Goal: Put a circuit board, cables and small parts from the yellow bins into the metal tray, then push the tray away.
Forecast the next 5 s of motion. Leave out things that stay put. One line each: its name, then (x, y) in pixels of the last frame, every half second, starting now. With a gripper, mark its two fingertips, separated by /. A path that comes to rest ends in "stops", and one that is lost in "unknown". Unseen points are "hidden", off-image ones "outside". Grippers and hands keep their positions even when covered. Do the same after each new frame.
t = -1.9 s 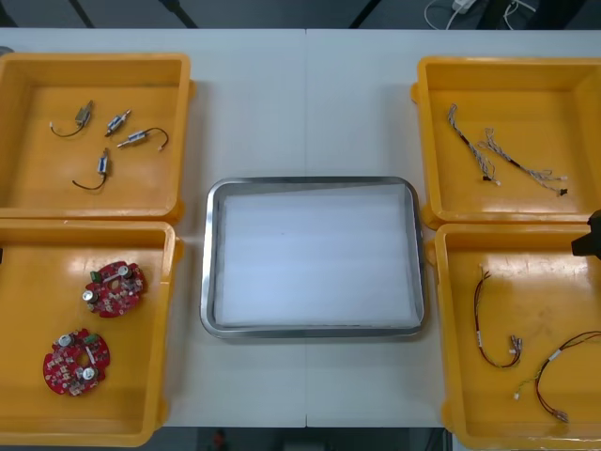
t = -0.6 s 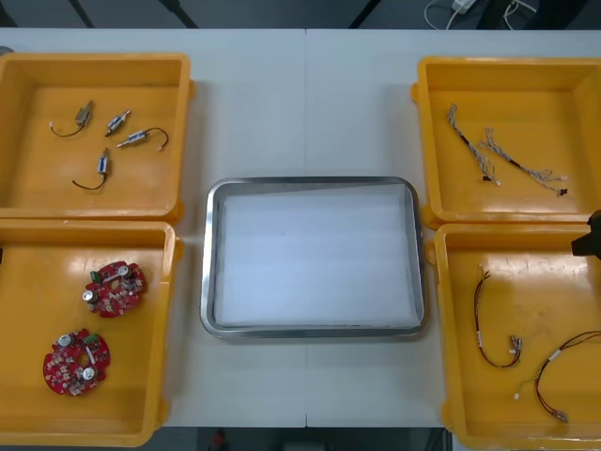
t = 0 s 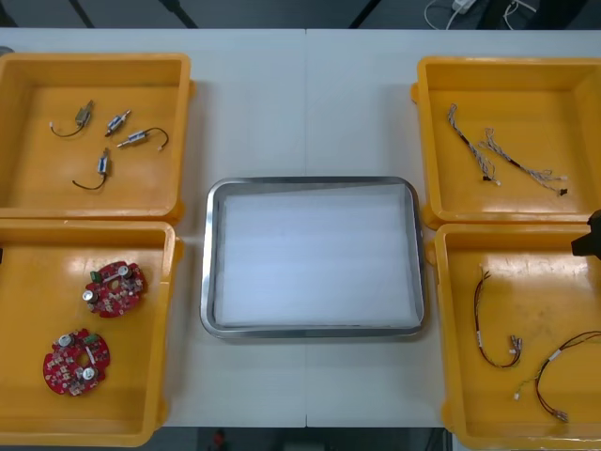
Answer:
robot's left gripper: outside outside outside outside outside outside outside (13, 283)/outside (40, 301)/(8, 293) (36, 320)/(6, 308) (57, 334)/(31, 319)
robot's right gripper: (573, 250)/outside (573, 250)/outside (573, 250)/outside (573, 250)/outside (573, 250)/outside (579, 249)/outside outside outside (586, 307)/outside (558, 336)/(578, 367) (538, 346)/(557, 376)

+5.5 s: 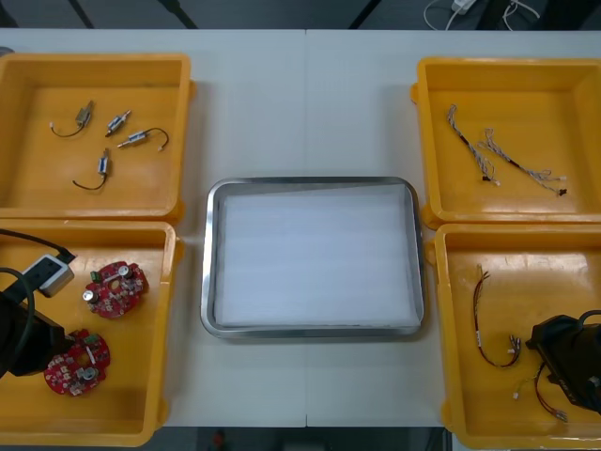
red circuit board: (76, 363) (76, 363) (76, 363) (76, 363) (76, 363) (78, 363) (80, 346) (67, 332) (32, 316) (41, 301) (81, 281)
red, black and yellow cable: (561, 367) (555, 370) (564, 363) (591, 366) (599, 383) (595, 295) (580, 288) (572, 284) stops
robot's left gripper: (68, 344)/(43, 328) (76, 352)/(52, 336) (80, 353)/(56, 338) (81, 353)/(58, 337) (80, 353)/(58, 339) (76, 344)/(64, 337) (72, 336)/(65, 332) (54, 325)/(47, 320) (12, 307)/(3, 302) (22, 298)/(14, 292) (63, 277)/(53, 274)
robot's right gripper: (530, 346)/(549, 375) (539, 359)/(539, 360) (550, 358)/(551, 359) outside outside outside (582, 299)/(583, 298) (574, 293)/(575, 293) stops

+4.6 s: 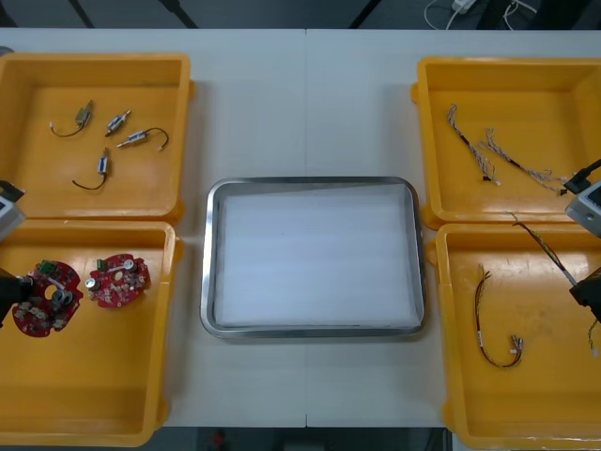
red circuit board: (45, 299) (90, 276) (128, 271) (165, 266) (204, 258) (240, 267) (249, 277) (254, 288) (253, 290) stops
robot's left gripper: (30, 290)/(21, 285) (71, 274)/(61, 270) (87, 267)/(76, 266) (131, 272)/(120, 270) (185, 265)/(174, 266) (223, 273)/(213, 274) (231, 284)/(222, 284) (235, 293)/(225, 293) (238, 295)/(228, 295) (247, 297)/(221, 296) (248, 292)/(214, 292)

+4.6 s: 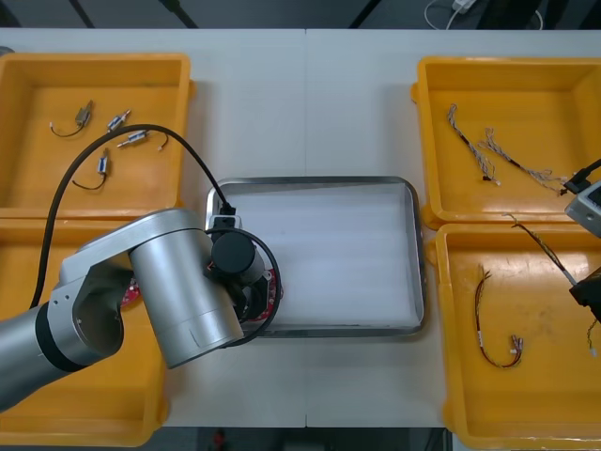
red, black and yellow cable: (573, 285) (571, 287) (569, 289) (501, 277) (431, 270) (378, 267) hidden hidden (345, 298) stops
robot's left gripper: (249, 297)/(220, 296) (243, 282)/(208, 281) (197, 215)/(159, 218) (138, 159)/(102, 155) (78, 117)/(42, 122) (44, 84)/(7, 86) (10, 50)/outside (57, 70)/(25, 72) (82, 83)/(52, 85) (83, 91)/(54, 94) (94, 107)/(66, 108)
robot's right gripper: (574, 293)/(575, 293) (574, 293)/(575, 293) (576, 296)/(576, 295) (501, 283)/(502, 282) (424, 274)/(424, 272) (381, 281)/(381, 280) (365, 298)/(365, 297) (358, 301)/(358, 294) (362, 314)/(361, 282) (383, 271)/(395, 241) (425, 234)/(454, 217)

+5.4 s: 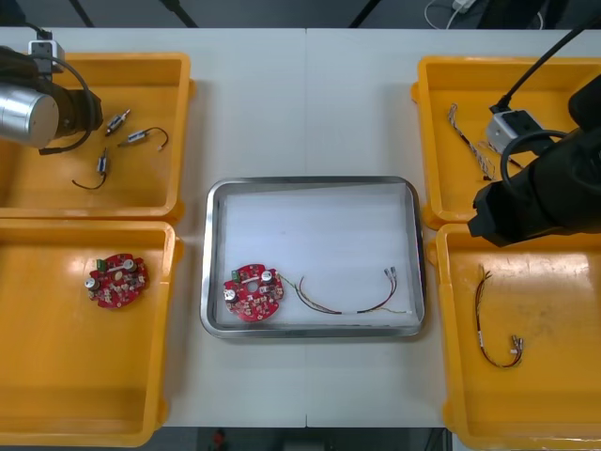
small metal solenoid with wire: hidden hidden hidden hidden hidden (54, 103) (55, 104) (70, 120) (124, 142) (170, 159) hidden
robot's left gripper: (99, 113)/(72, 114) (97, 116)/(70, 118) (97, 121)/(82, 122) (93, 120)/(86, 121) (102, 120)/(95, 120) (76, 112)/(68, 113) (75, 107)/(66, 106) (82, 127)/(72, 128) (141, 143)/(131, 147) (191, 164)/(182, 168) (228, 206)/(220, 210)
robot's right gripper: (474, 230)/(508, 223) (540, 220)/(574, 213) (572, 202)/outside (570, 169)/(594, 153) (564, 156)/(586, 138) (525, 169)/(542, 151) (511, 177)/(527, 158) (509, 177)/(524, 158) (510, 176)/(522, 162) (517, 171)/(517, 171) (520, 162)/(521, 162)

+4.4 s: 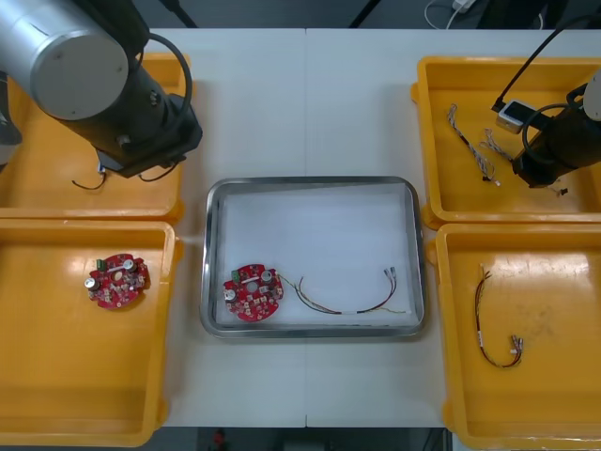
small metal solenoid with wire: (170, 159) hidden hidden hidden hidden hidden hidden (252, 228) stops
grey twisted cable: (523, 164) (528, 157) (534, 149) (539, 141) (521, 151) (524, 163) (524, 163) (523, 163) (515, 168) (487, 182) (396, 205)
robot's left gripper: (180, 159)/(171, 163) (222, 197)/(214, 201) (243, 211)/(235, 215) (257, 217)/(249, 220) (267, 217)/(259, 220) (261, 223)/(253, 226) (265, 222)/(244, 231) (258, 216)/(227, 228) (205, 139)/(171, 152) (128, 100)/(91, 105) (90, 103)/(54, 108)
robot's right gripper: (517, 171)/(517, 171) (518, 169)/(518, 169) (537, 150)/(537, 150) (540, 146)/(540, 145) (523, 157)/(523, 157) (526, 168)/(527, 167) (527, 168)/(527, 167) (526, 168)/(527, 167) (523, 170)/(523, 169) (488, 187)/(489, 186) (399, 208)/(400, 208)

